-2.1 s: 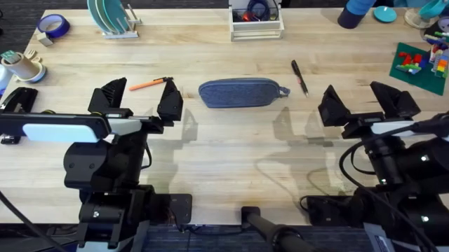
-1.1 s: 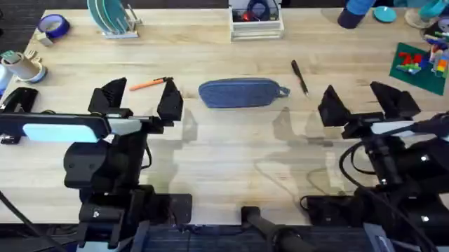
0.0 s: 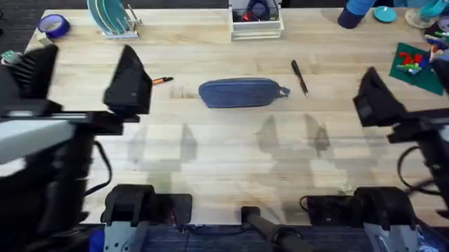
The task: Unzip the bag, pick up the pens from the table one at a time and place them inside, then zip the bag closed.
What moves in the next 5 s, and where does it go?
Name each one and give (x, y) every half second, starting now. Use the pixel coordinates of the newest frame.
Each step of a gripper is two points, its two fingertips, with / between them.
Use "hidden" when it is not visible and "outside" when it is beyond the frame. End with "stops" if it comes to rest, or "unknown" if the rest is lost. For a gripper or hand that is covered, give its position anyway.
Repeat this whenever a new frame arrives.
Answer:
robot's left gripper: (56, 47)/(121, 46) (11, 3)/(94, 3) outside (62, 12)/(128, 15) (90, 21)/(149, 32) (142, 40)/(180, 63) (169, 62)/(188, 93) (190, 67)/(194, 99) (195, 69)/(196, 97) (201, 67)/(202, 94) (210, 69)/(209, 97)
robot's right gripper: (374, 69)/(434, 62) (418, 67)/outside (401, 56)/outside (380, 45)/(441, 28) (359, 53)/(410, 37) (358, 53)/(409, 37) (358, 53)/(409, 37) (358, 53)/(409, 37) (358, 53)/(409, 37) (356, 61)/(405, 46) (356, 61)/(405, 46)

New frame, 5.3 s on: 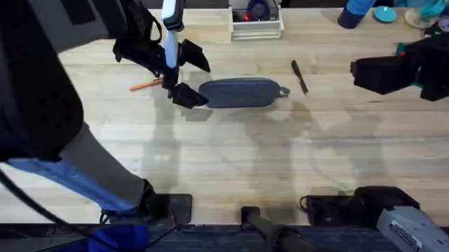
robot's left gripper: (210, 72)/(210, 98) (210, 77)/(210, 96) (210, 86)/(210, 86) stops
robot's right gripper: (356, 61)/(405, 46) (356, 61)/(405, 46) (356, 62)/(405, 44) (333, 80)/(366, 43) (313, 99)/(323, 63) (310, 111)/(309, 78) (296, 104)/(295, 75) (283, 107)/(283, 80) (282, 103)/(283, 76) (281, 105)/(281, 79) (281, 106)/(281, 80)

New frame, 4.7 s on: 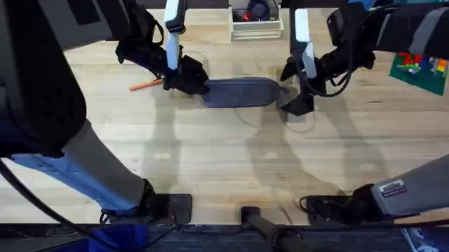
robot's right gripper: (281, 106)/(281, 80) (281, 102)/(281, 84) (281, 93)/(281, 93) (281, 93)/(281, 93) (282, 88)/(282, 88) (282, 84)/(282, 84) (279, 79)/(279, 79) (277, 70)/(277, 70) (263, 70)/(263, 70) (248, 70)/(248, 70) (230, 73)/(230, 73)

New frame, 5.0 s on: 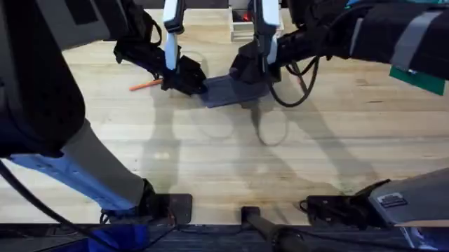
robot's left gripper: (209, 87)/(209, 87) (209, 87)/(209, 87) (209, 87)/(209, 87) (209, 87)/(209, 87) (209, 85)/(209, 89) (209, 74)/(208, 100) (208, 77)/(208, 102) (188, 59)/(194, 91) (165, 70)/(187, 110) (152, 76)/(183, 123) (152, 77)/(182, 123)
robot's right gripper: (230, 73)/(230, 73) (218, 77)/(218, 77) (214, 79)/(214, 79) (210, 83)/(209, 80) (207, 101)/(200, 65) (207, 101)/(200, 65) (210, 100)/(205, 65) (238, 95)/(240, 53) (263, 100)/(275, 60) (262, 96)/(276, 57) (266, 79)/(266, 79)

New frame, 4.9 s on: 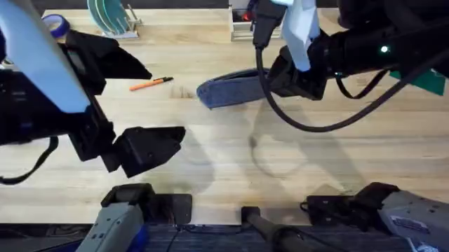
robot's right gripper: (266, 80)/(267, 77) (263, 81)/(263, 81) (269, 66)/(269, 66) (289, 73)/(289, 73) (275, 80)/(275, 80) (264, 72)/(264, 72) (267, 73)/(267, 73) (265, 71)/(265, 71) (259, 71)/(259, 71) (259, 66)/(259, 66) (259, 67)/(259, 67)

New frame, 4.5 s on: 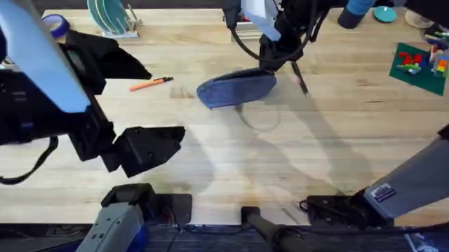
robot's right gripper: (259, 66)/(259, 66) (259, 67)/(259, 67) (255, 74)/(255, 74) (252, 82)/(252, 82) (251, 95)/(250, 70) (251, 95)/(250, 70) (253, 91)/(254, 65) (261, 79)/(266, 47) (268, 70)/(285, 42) (280, 66)/(309, 47) (288, 65)/(319, 53)

